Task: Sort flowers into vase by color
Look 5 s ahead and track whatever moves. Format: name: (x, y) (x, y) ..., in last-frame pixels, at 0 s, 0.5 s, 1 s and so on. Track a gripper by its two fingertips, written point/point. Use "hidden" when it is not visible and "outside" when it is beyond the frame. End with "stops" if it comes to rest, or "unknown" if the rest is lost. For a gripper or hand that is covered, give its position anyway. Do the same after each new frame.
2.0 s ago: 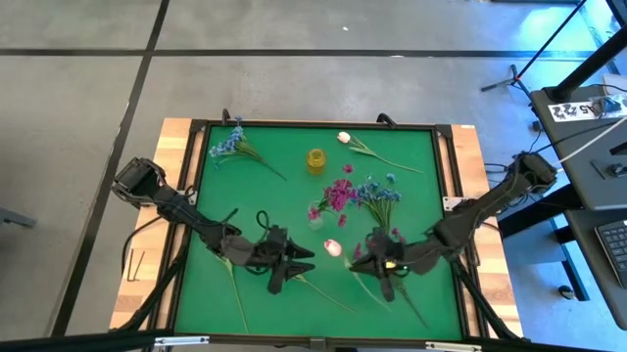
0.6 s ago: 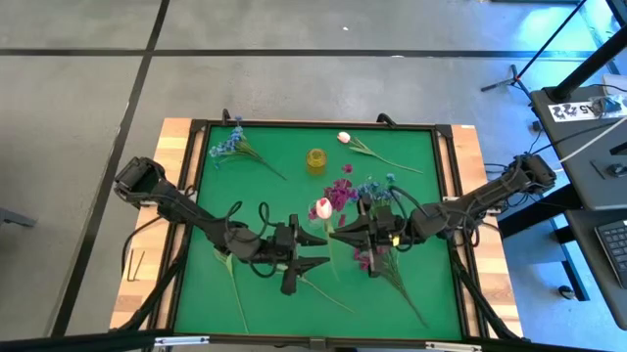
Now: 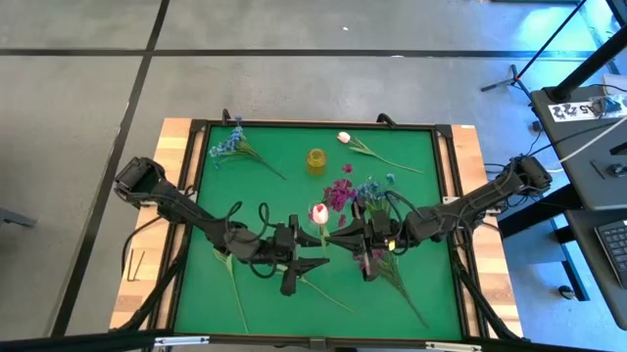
pink tulip: (322, 232) (322, 234) (322, 234) (308, 228) (290, 221) (272, 214) (274, 148) (293, 110) (314, 108) (320, 112) (319, 114)
robot's left gripper: (327, 246)/(327, 261) (326, 249)/(326, 265) (327, 253)/(327, 259) (327, 256)/(327, 256) (319, 260)/(319, 260) (293, 227)/(293, 227) (281, 163)/(281, 163) (297, 130)/(297, 130) (315, 128)/(315, 128) (319, 135)/(319, 135) (318, 138)/(318, 138)
robot's right gripper: (325, 237)/(325, 237) (325, 237)/(325, 237) (325, 237)/(325, 237) (325, 238)/(325, 238) (342, 268)/(335, 253) (360, 257)/(353, 238) (369, 221)/(369, 201) (362, 180)/(367, 163) (377, 160)/(383, 145) stops

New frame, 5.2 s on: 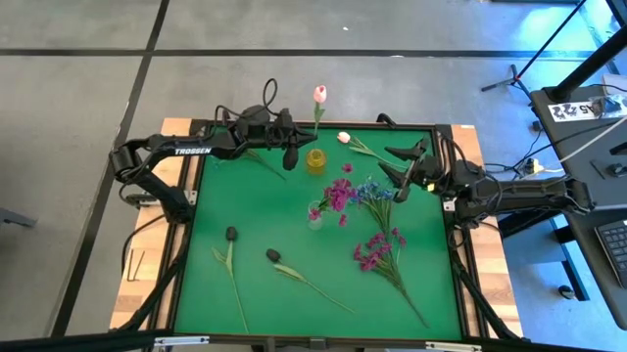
pink tulip: (317, 116) (315, 120) (315, 122) (315, 123) (318, 124) (330, 125) stops
robot's left gripper: (316, 138)/(316, 138) (314, 142)/(314, 142) (313, 139)/(313, 139) (313, 141)/(313, 141) (311, 144)/(312, 147) (302, 139)/(305, 146) (284, 140)/(286, 148) (285, 147)/(287, 155) (285, 150)/(287, 159) stops

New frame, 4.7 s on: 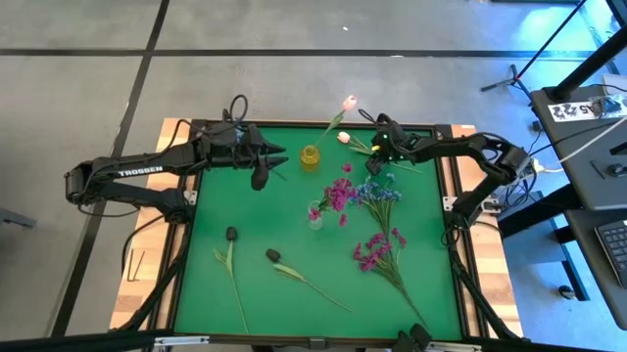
pink tulip: (373, 154) (378, 156) (388, 135) (374, 131) (356, 128) (321, 131) (300, 140) stops
robot's left gripper: (285, 152)/(287, 160) (285, 152)/(287, 160) (287, 154)/(289, 163) (291, 141)/(293, 150) (302, 137)/(304, 147) (309, 134)/(311, 144) (312, 142)/(313, 152) (312, 149)/(313, 159) stops
robot's right gripper: (371, 159)/(378, 153) (379, 158)/(380, 158) (387, 139)/(388, 139) (387, 127)/(387, 126) (359, 136)/(359, 136) (321, 139)/(321, 138) (306, 147)/(306, 146) stops

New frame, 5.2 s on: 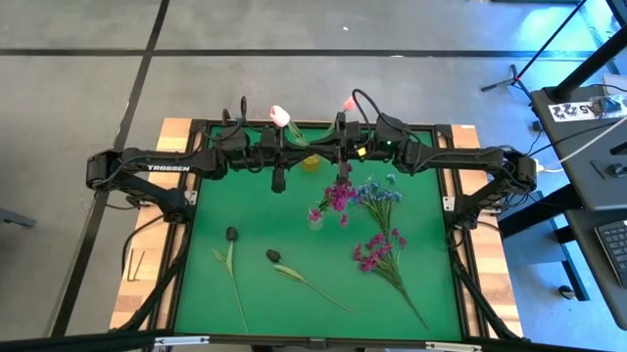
pink tulip: (301, 138) (299, 139) (296, 133) (294, 126) (294, 124) (297, 125) (297, 121) (300, 122) (305, 125) (300, 131) (295, 136)
robot's left gripper: (313, 152)/(313, 153) (313, 151)/(313, 151) (309, 146)/(309, 146) (300, 139)/(300, 139) (299, 139)/(299, 139) (302, 142)/(302, 142) (301, 139)/(301, 139) (302, 139)/(302, 139) (305, 142)/(306, 143) (292, 138)/(297, 146) (275, 139)/(281, 149)
robot's right gripper: (307, 148)/(307, 147) (307, 155)/(306, 146) (331, 149)/(335, 127) (351, 144)/(359, 124) (365, 146)/(373, 130) (371, 150)/(378, 136) (377, 157)/(380, 140) (378, 158)/(380, 142) (377, 161)/(378, 145) (381, 165)/(380, 148) (382, 175)/(383, 158)

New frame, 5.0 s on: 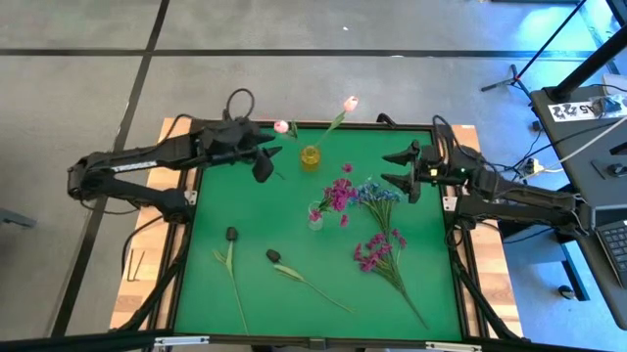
pink tulip: (295, 136) (293, 152) stops
blue flower bunch: (378, 202) (378, 202) (378, 202) (378, 202) (378, 202) (378, 202) (377, 202) (379, 190) (382, 175) (385, 159) (392, 136)
purple flower bunch: (386, 266) (386, 266) (386, 266) (386, 266) (386, 266) (386, 266) (386, 266) (387, 260) (387, 252) (388, 245) (388, 245)
robot's left gripper: (275, 139)/(281, 149) (274, 152)/(279, 163) (258, 136)/(264, 146) (267, 144)/(271, 156) (275, 152)/(278, 164) (276, 149)/(279, 161) (276, 149)/(279, 160) (276, 148)/(279, 159) (276, 147)/(279, 158) (277, 150)/(280, 161) (283, 150)/(284, 163)
robot's right gripper: (382, 175)/(383, 158) (383, 200)/(385, 184) (382, 201)/(391, 188) (378, 210)/(389, 197) (373, 212)/(384, 200) (373, 212)/(383, 199) (373, 207)/(378, 201) (374, 190)/(375, 189) (384, 169)/(384, 169) (388, 160)/(389, 160) (395, 137)/(395, 137)

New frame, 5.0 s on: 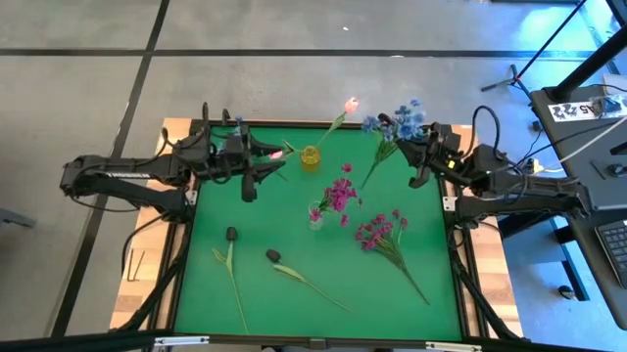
blue flower bunch: (392, 136) (372, 131) (353, 125) (337, 121) (339, 120) (342, 120) (341, 112) (314, 73) (295, 64) (283, 73) (298, 95)
robot's left gripper: (283, 150)/(284, 163) (303, 140)/(306, 154) (321, 136)/(324, 150) (327, 144)/(328, 159) (327, 149)/(328, 161) (327, 151)/(327, 152) (323, 140)/(324, 140) (305, 115)/(305, 115) (293, 102)/(293, 103) (282, 113)/(282, 113) (295, 130)/(295, 130)
robot's right gripper: (395, 137)/(395, 137) (367, 129)/(367, 129) (344, 125)/(344, 125) (341, 124)/(341, 124) (344, 124)/(344, 124) (344, 125)/(344, 125) (344, 144)/(344, 132) (358, 156)/(359, 133) (368, 165)/(369, 144) (375, 169)/(378, 151) (372, 171)/(376, 154)

